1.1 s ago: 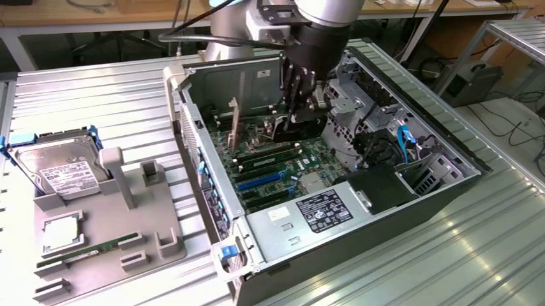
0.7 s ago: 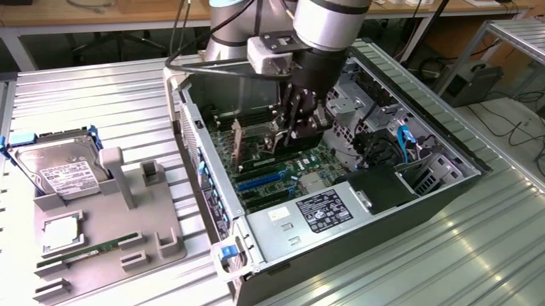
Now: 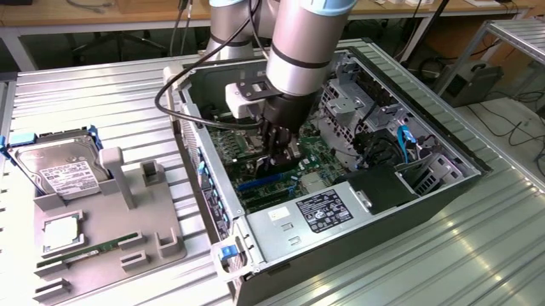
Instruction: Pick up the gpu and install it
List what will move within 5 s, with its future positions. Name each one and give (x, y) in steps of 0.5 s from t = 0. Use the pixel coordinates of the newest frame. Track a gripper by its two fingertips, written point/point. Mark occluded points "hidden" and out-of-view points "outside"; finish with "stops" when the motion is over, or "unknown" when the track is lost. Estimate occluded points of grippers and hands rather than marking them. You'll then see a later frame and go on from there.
robot gripper: (270, 167)/(268, 160) (270, 168)/(268, 162) (270, 171)/(268, 164) (269, 172)/(268, 165) (269, 172)/(267, 164) (268, 171)/(266, 161) (266, 165)/(263, 155) (261, 157)/(260, 150) stops

